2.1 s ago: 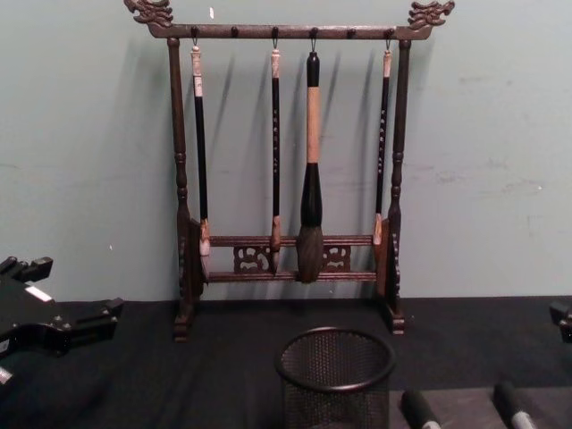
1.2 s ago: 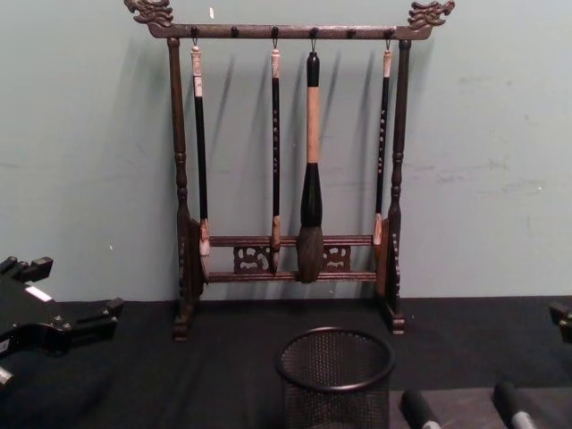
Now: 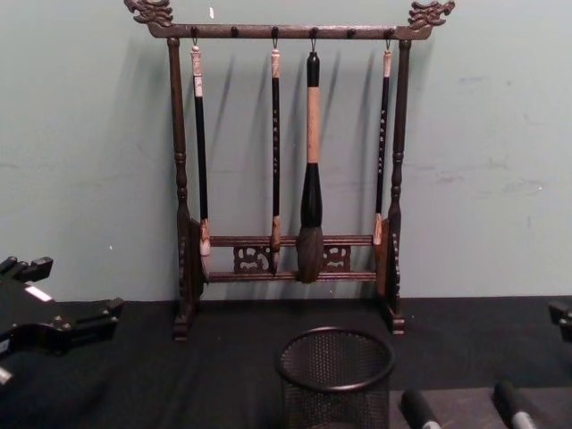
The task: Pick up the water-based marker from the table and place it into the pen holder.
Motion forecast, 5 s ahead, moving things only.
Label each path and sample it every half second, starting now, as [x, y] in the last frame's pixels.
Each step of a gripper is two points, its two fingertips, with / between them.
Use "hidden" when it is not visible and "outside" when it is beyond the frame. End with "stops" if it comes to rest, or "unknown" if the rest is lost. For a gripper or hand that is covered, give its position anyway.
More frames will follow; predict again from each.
robot's right gripper: [558, 310]/outside [545, 314]/outside [525, 339]/outside [508, 381]/[569, 349] [501, 416]/[561, 386] outside/[559, 405] outside/[559, 411] outside/[558, 414] outside/[554, 414] outside/[541, 420] outside/[537, 424]

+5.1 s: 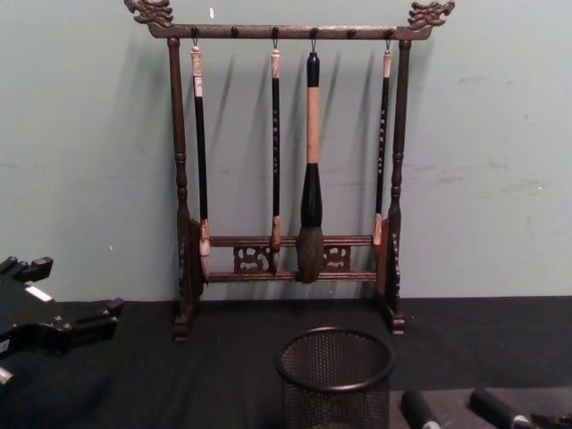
grey marker with black cap: [530, 427] [529, 387] [520, 329] [459, 299] [403, 276] [351, 263] [327, 280] [325, 322] [323, 365] [323, 369] [321, 373]
robot's right gripper: outside/[537, 424] [519, 388]/[531, 382] [510, 326]/[522, 321] [449, 296]/[461, 290] [396, 271]/[408, 264] [335, 259]/[347, 252] [303, 262]/[316, 255] [282, 270]/[295, 263] [277, 271]/[300, 259] [261, 279]/[314, 251] [278, 274]/[340, 242]

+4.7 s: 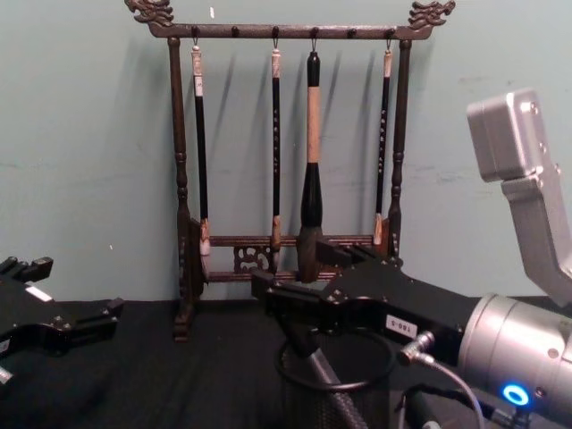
robot's right gripper: [258, 281]/[318, 250] [295, 269]/[358, 238] [350, 273]/[418, 246] [393, 268]/[467, 245] [414, 305]/[490, 284] [419, 361]/[493, 342] [413, 399]/[485, 378] [405, 421]/[476, 397] outside/[473, 408] outside/[472, 408] [420, 424]/[457, 412]

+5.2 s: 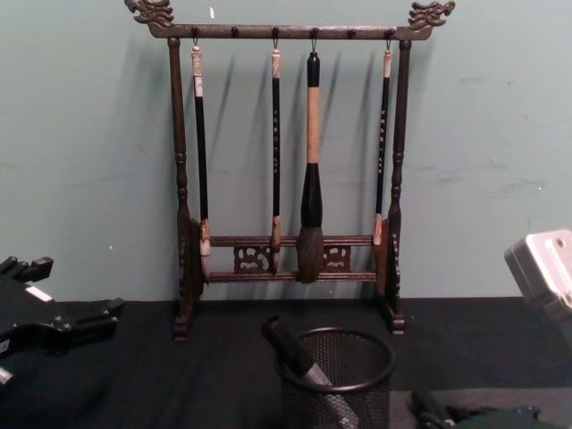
grey marker with black cap: [451, 427] [452, 422] [454, 403] [455, 369] [462, 336] [462, 307] [431, 284] [392, 264] [361, 253] [346, 253] [329, 259]
robot's right gripper: [429, 422]/[451, 415] [431, 422]/[449, 416] [432, 393]/[450, 387] [432, 361]/[450, 356] [439, 326]/[457, 320] [443, 298]/[461, 292] [412, 273]/[430, 267] [368, 251]/[386, 245] [337, 243]/[355, 235] [322, 242]/[339, 234] [306, 249]/[323, 241]

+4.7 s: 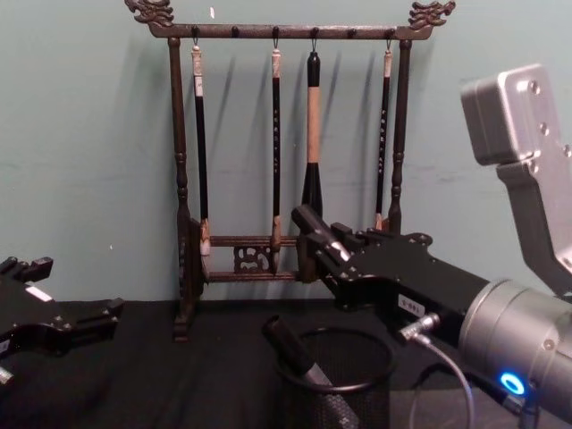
grey marker with black cap: [339, 253] [323, 264] [311, 268] [305, 268] [311, 318] [318, 369] [320, 387] stops
robot's right gripper: [315, 243]/[333, 235] [298, 254]/[316, 245] [287, 259]/[305, 250] [283, 259]/[301, 251] [283, 257]/[300, 249] [266, 264]/[313, 242] [255, 270]/[325, 238] [278, 272]/[347, 240] [327, 268]/[397, 243] [375, 275]/[446, 253] [410, 292]/[481, 273]

